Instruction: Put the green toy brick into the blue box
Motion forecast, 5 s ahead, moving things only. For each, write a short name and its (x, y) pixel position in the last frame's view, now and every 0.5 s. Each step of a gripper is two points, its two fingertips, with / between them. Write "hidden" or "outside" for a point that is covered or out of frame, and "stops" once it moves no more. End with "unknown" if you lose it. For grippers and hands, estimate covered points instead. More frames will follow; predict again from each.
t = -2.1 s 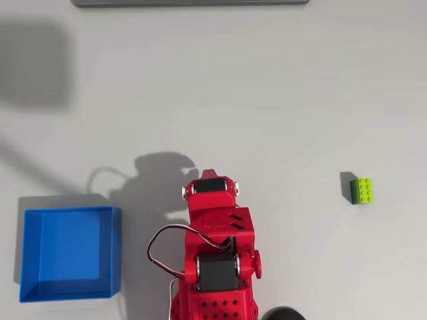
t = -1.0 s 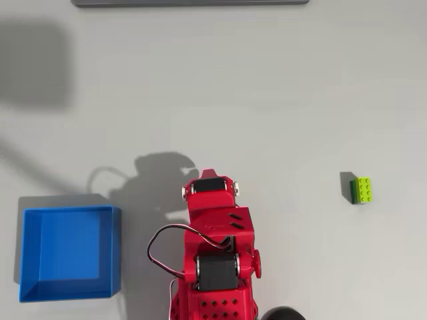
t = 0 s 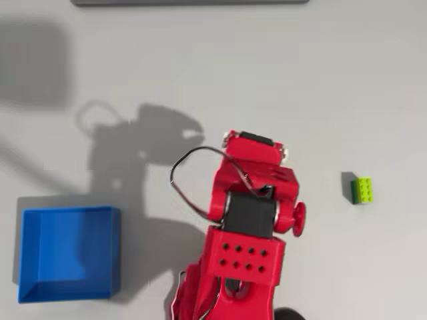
red robot gripper: (253, 147)/(251, 156) (311, 164)/(306, 173) (363, 183)/(348, 195) (376, 185)/(350, 198) (382, 190)/(350, 199) (386, 192)/(350, 199) (388, 186)/(350, 196) (384, 184)/(351, 194) (376, 186)/(352, 194) (364, 179)/(346, 184) (347, 155)/(330, 160)

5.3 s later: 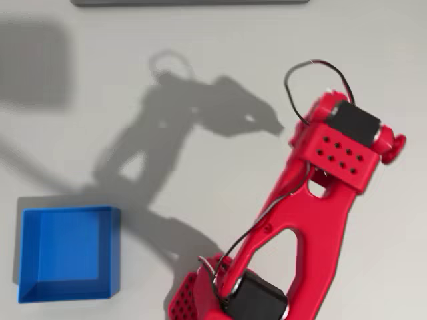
green toy brick: hidden hidden hidden hidden (59, 234) (72, 245) (89, 245) hidden (89, 245) stops
red robot gripper: (337, 141)/(321, 146) (258, 99)/(242, 105) (141, 111)/(129, 123) (65, 184)/(60, 201) (59, 227)/(54, 244) (68, 238)/(66, 255) (67, 236)/(65, 262) (71, 190)/(66, 215) (113, 138)/(115, 158) (173, 138)/(176, 151) (214, 159)/(216, 169)

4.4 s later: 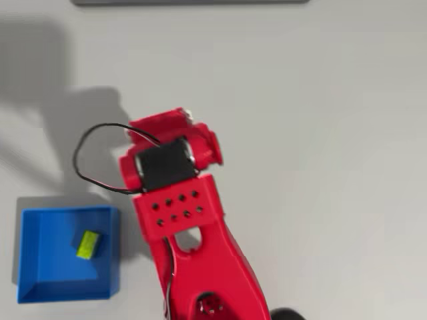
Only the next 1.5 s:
red robot gripper: (163, 133)/(166, 147) (213, 158)/(215, 168) (218, 165)/(219, 175) (223, 171)/(223, 181)

